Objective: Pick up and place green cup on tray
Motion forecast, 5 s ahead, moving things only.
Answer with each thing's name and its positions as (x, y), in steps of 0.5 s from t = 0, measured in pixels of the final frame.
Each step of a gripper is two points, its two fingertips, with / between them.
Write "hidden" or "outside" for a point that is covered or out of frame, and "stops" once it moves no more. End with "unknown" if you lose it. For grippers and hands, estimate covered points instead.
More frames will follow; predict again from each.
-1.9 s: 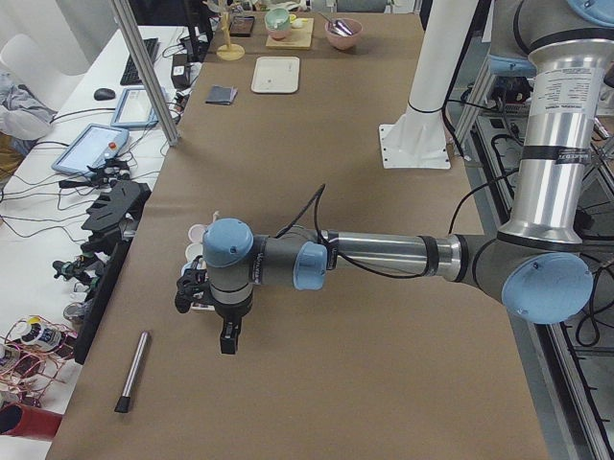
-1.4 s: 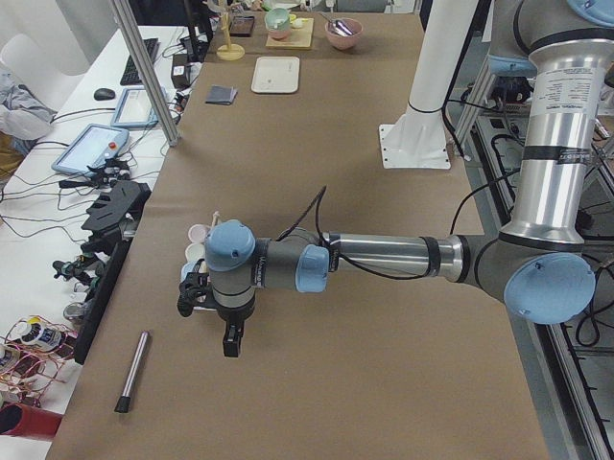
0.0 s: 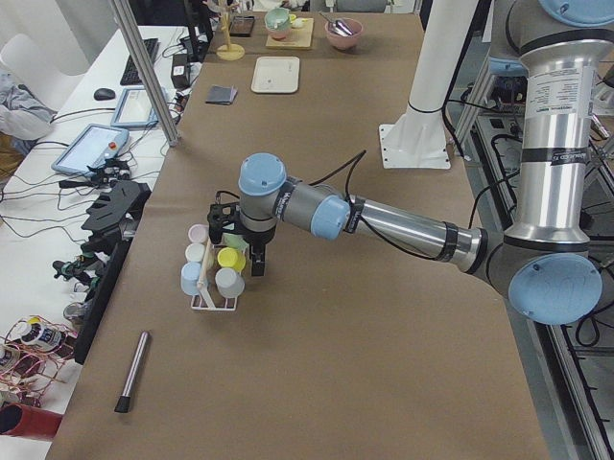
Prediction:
robot's left gripper: (255, 274)/(255, 243) (266, 245)/(263, 217) (280, 225)/(278, 202) (287, 223)/(292, 205) (271, 216)/(288, 211) (262, 188)/(283, 201) (259, 186)/(277, 207) (255, 203)/(270, 223) (251, 214)/(262, 234) (248, 218)/(257, 239) (246, 227)/(255, 248)
robot's right gripper: (310, 6)/outside (309, 6)/outside (305, 11)/(308, 4) (296, 23)/(297, 17) (288, 36)/(289, 30) (291, 52)/(291, 46) (294, 59)/(294, 52) (293, 60)/(293, 53) (288, 58)/(287, 51) stops

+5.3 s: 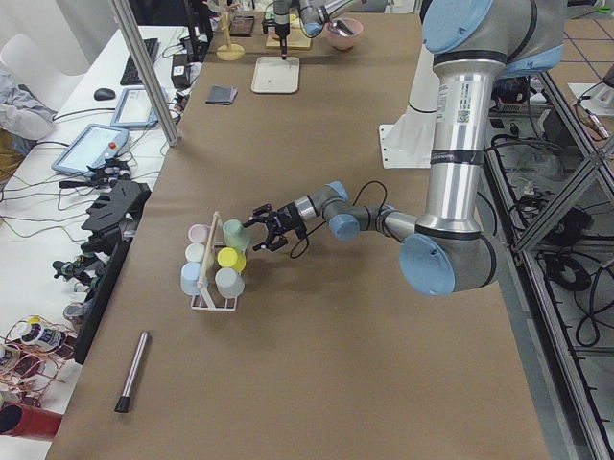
green cup: (236, 235) (236, 235) (235, 235) (234, 235) (234, 233) (233, 232) (232, 231) (231, 227) (230, 222) (229, 217) (232, 205)
cream tray: (275, 75) (276, 75) (279, 75) (271, 74) (264, 60) (265, 67) (270, 85) (276, 103) (282, 120) (288, 137) (289, 141)
robot's left gripper: (244, 227)/(252, 248) (241, 227)/(249, 248) (234, 226)/(243, 247) (229, 226)/(238, 247) (225, 229)/(233, 250) (222, 227)/(230, 249) (222, 226)/(229, 247) (222, 227)/(229, 247) (221, 220)/(226, 238) (221, 214)/(224, 233) (223, 207)/(226, 226)
robot's right gripper: (287, 60)/(286, 55) (286, 58)/(286, 58) (283, 58)/(283, 57) (278, 50)/(278, 50) (274, 40)/(275, 40) (276, 42)/(276, 42) (285, 68)/(285, 68) (292, 98)/(292, 98) (298, 110)/(298, 110) (301, 115)/(301, 115) (302, 118)/(302, 118)

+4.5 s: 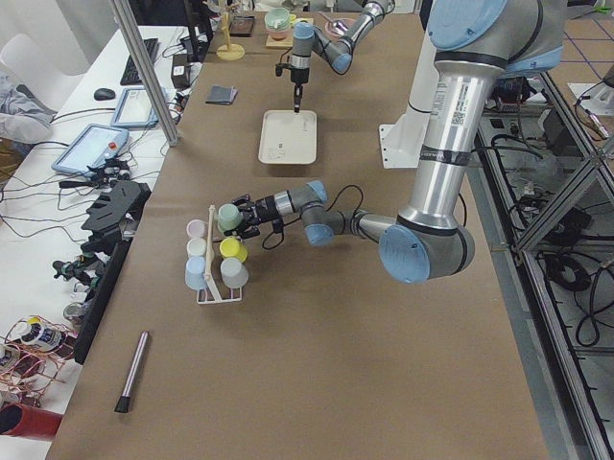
green cup: (229, 218) (232, 205) (234, 193) (238, 187) (246, 197) (251, 202) (257, 201) (264, 198) (278, 189) (286, 181) (294, 174)
robot's left gripper: (221, 214)/(224, 233) (223, 207)/(226, 226) (226, 192)/(228, 211) (229, 180)/(231, 201) (236, 186)/(239, 210) (240, 186)/(246, 208) (244, 188)/(254, 203) (250, 185)/(261, 196) (265, 180)/(277, 185) (276, 184)/(289, 181) (279, 171)/(292, 167)
robot's right gripper: (301, 115)/(301, 115) (302, 118)/(302, 118) (299, 117)/(300, 112) (290, 89)/(292, 83) (292, 52)/(293, 45) (301, 19)/(298, 11) (309, 13)/(306, 4) (310, 14)/(309, 6) (313, 13)/(312, 6) (316, 8)/(315, 1) (316, 4)/outside

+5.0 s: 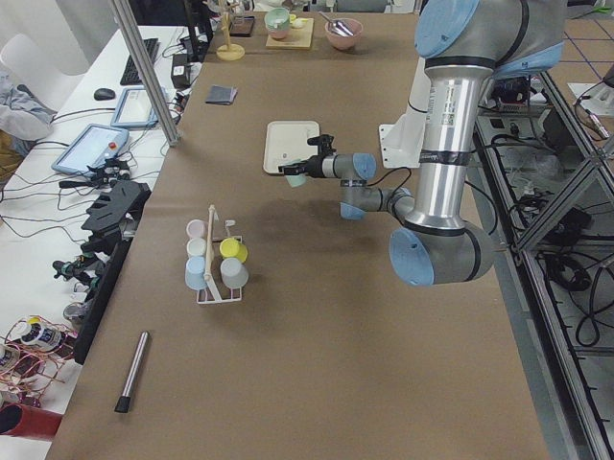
green cup: (295, 173) (297, 163) (297, 155) (296, 149) (296, 145) (296, 142) stops
robot's left gripper: (280, 170)/(293, 166) (283, 158)/(296, 154) (282, 151)/(295, 147) (282, 146)/(294, 142) (280, 141)/(292, 136) (281, 141)/(292, 135) (285, 141)/(296, 133) (287, 140)/(299, 131) (287, 144)/(299, 136) (287, 140)/(299, 131) (287, 138)/(300, 129)

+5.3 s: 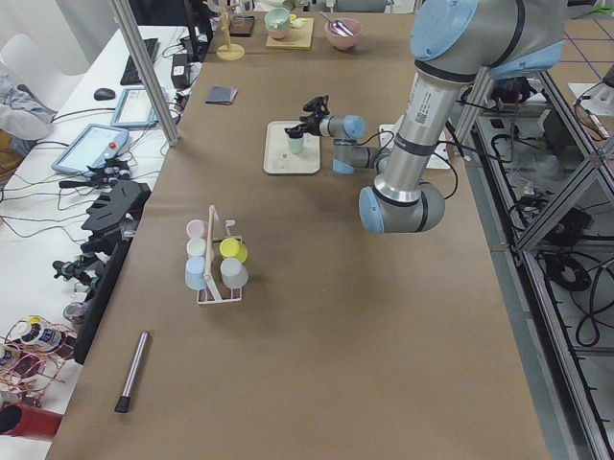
robot's left gripper: (286, 130)/(300, 120) (278, 112)/(294, 102) (252, 125)/(270, 114) (213, 148)/(232, 132) (178, 203)/(196, 178) (180, 280)/(193, 248) (203, 322)/(211, 288) (217, 334)/(222, 299) (229, 334)/(231, 298) (233, 334)/(236, 298) (237, 343)/(240, 306)

